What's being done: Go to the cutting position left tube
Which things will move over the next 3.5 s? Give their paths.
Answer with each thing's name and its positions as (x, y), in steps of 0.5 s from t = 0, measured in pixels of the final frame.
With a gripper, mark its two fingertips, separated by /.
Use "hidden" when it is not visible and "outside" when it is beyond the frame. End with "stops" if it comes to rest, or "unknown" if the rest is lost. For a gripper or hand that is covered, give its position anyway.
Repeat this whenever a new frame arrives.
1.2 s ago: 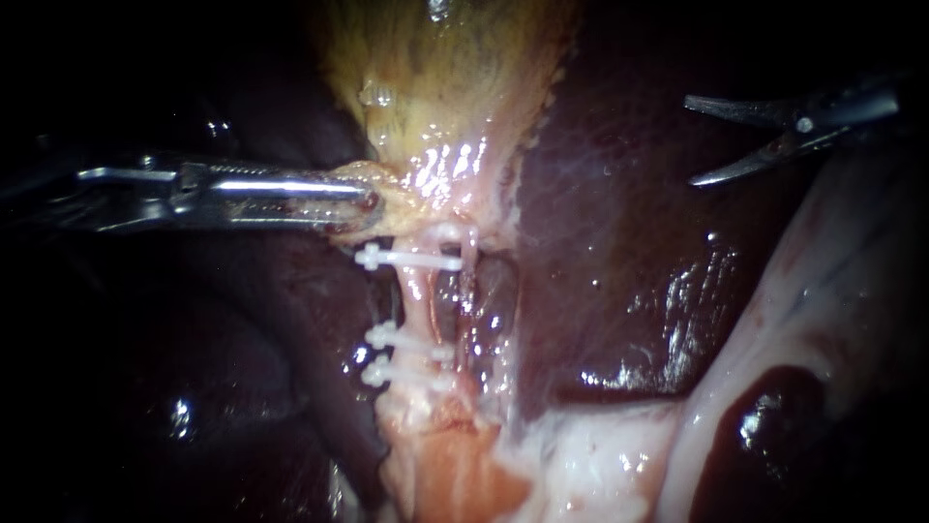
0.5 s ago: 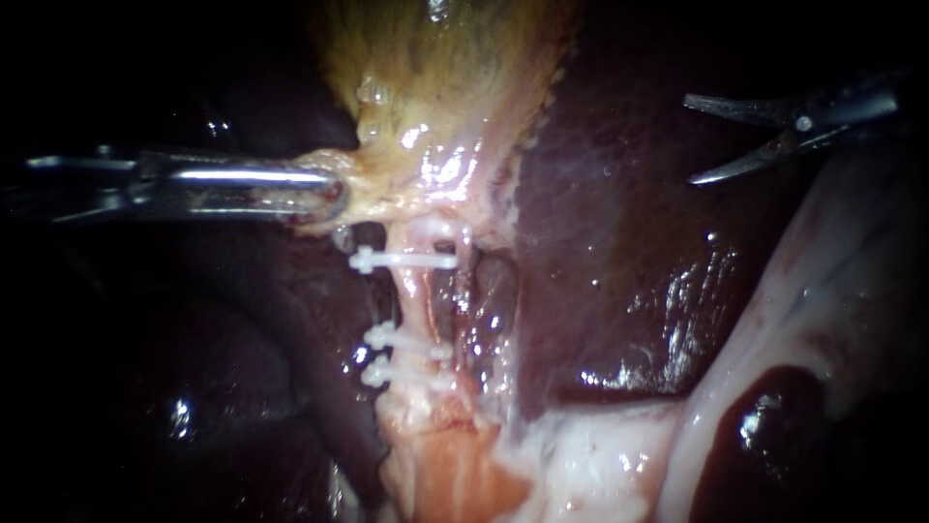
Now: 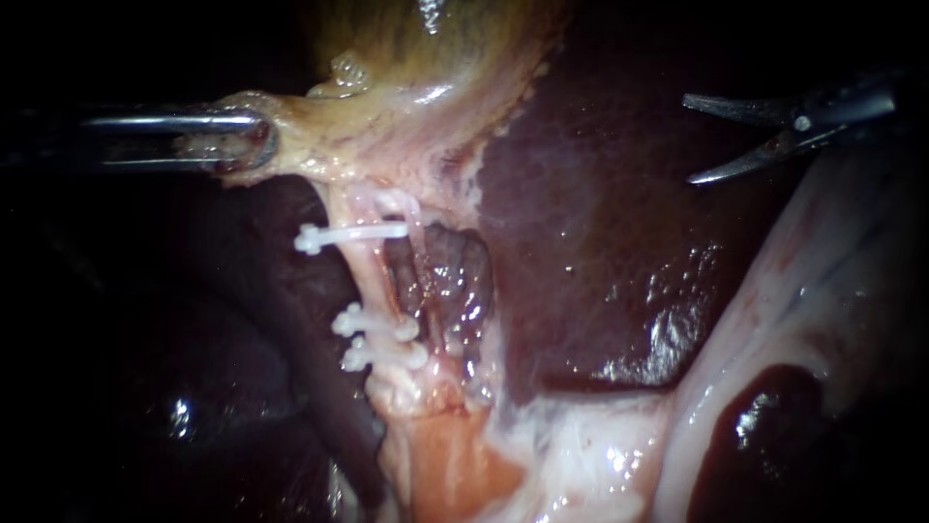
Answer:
right gripper: (682, 99)/(688, 182) (637, 126)/(642, 214) (548, 188)/(552, 281) (446, 250)/(452, 341) (398, 254)/(396, 331) (349, 257)/(339, 320) (299, 261)/(295, 329) (281, 277)/(284, 353)

